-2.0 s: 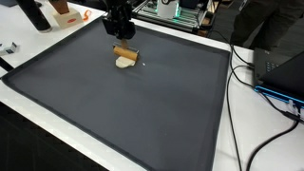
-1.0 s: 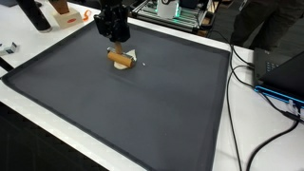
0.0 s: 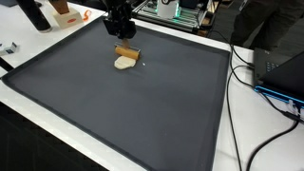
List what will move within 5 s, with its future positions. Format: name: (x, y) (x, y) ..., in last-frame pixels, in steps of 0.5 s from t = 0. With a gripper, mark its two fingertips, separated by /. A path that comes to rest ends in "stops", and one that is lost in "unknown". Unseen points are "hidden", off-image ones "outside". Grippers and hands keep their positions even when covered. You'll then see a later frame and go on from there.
wooden dough roller: (127, 49) (128, 48) (130, 47) (131, 46) (132, 45) (131, 42) (132, 35) (130, 25) (129, 21) (128, 23) (124, 26)
black robot gripper: (121, 38)/(128, 39) (122, 38)/(130, 39) (124, 38)/(131, 39) (126, 37)/(133, 38) (126, 36)/(133, 37) (124, 32)/(131, 32) (123, 22)/(130, 21) (119, 6)/(125, 5) (117, 1)/(123, 0) (116, 2)/(121, 1) (113, 6)/(118, 2)

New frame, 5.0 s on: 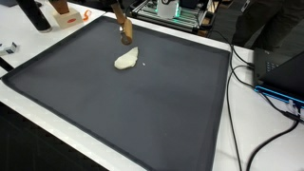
wooden dough roller: (124, 26) (117, 36) (116, 37) (115, 36) (113, 36) (114, 38) (115, 38) (114, 38) (112, 38) (112, 35) (113, 31)
black robot gripper: (113, 6)/(118, 2) (109, 19)/(114, 16) (109, 22)/(115, 19) (110, 24)/(116, 21) (108, 25)/(115, 22) (110, 29)/(116, 26) (111, 30)/(117, 28) (110, 30)/(117, 28) (108, 28)/(115, 26) (106, 23)/(113, 20) (105, 15)/(111, 12)

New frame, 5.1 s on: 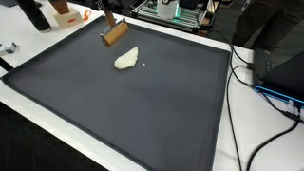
wooden dough roller: (114, 30) (116, 29) (125, 34) (136, 41) (140, 44) (142, 47) (143, 49) (143, 51) (142, 52) (141, 53) (138, 52)
black robot gripper: (105, 12)/(111, 10) (106, 11)/(113, 8) (114, 16)/(120, 13) (124, 25)/(130, 22) (127, 30)/(133, 26) (128, 33)/(134, 30) (128, 37)/(134, 32) (129, 39)/(134, 35) (128, 40)/(134, 36) (127, 40)/(132, 36) (125, 38)/(131, 34)

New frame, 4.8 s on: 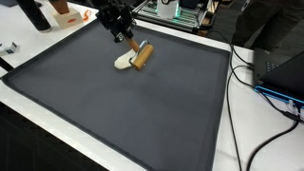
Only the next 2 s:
wooden dough roller: (140, 53) (136, 50) (133, 45) (129, 39) (125, 32)
black robot gripper: (126, 40)/(132, 36) (124, 36)/(130, 32) (122, 29)/(128, 26) (120, 22)/(127, 19) (116, 13)/(123, 10)

